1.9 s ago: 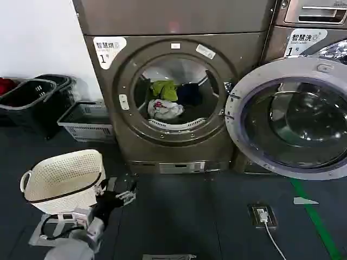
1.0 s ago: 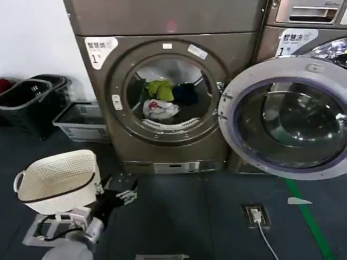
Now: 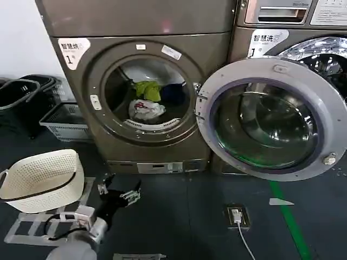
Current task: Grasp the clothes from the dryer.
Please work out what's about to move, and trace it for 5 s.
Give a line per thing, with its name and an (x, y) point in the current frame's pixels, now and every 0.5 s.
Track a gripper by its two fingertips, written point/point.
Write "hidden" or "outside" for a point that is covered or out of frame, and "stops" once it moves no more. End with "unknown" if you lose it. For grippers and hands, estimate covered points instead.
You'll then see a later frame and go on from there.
white garment with red print: (146, 110) (144, 111) (143, 113) (144, 117) (143, 123) (143, 128) (141, 134) (139, 140) (137, 146) (137, 153) (136, 161)
robot's left gripper: (119, 176)/(139, 181) (118, 174)/(139, 179) (119, 172)/(141, 178) (121, 171)/(142, 176) (124, 170)/(145, 176) (125, 170)/(146, 177) (126, 171)/(147, 177) (126, 171)/(147, 177) (127, 171)/(148, 177) (128, 168)/(149, 175) (138, 149)/(158, 155)

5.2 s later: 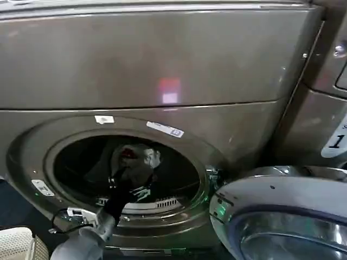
white garment with red print: (136, 164) (136, 164) (136, 164) (136, 164) (136, 164) (136, 164) (136, 165) (136, 165) (137, 164) (148, 161) (163, 158)
robot's left gripper: (143, 140)/(161, 145) (151, 120)/(167, 124) (154, 110)/(169, 114) (165, 118)/(177, 127) (167, 132)/(172, 145) (149, 146)/(149, 159) (144, 154)/(142, 167) (141, 162)/(141, 162) (143, 164)/(143, 164) (164, 155)/(164, 155) (178, 129)/(178, 129)

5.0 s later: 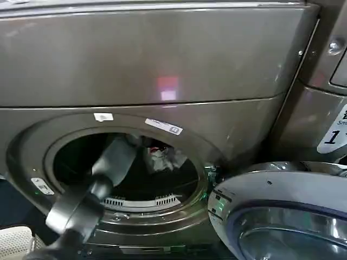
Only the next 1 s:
white garment with red print: (163, 158) (162, 151) (157, 152)
robot's left gripper: (178, 129)/(178, 129) (161, 112)/(161, 112) (149, 118)/(149, 118)

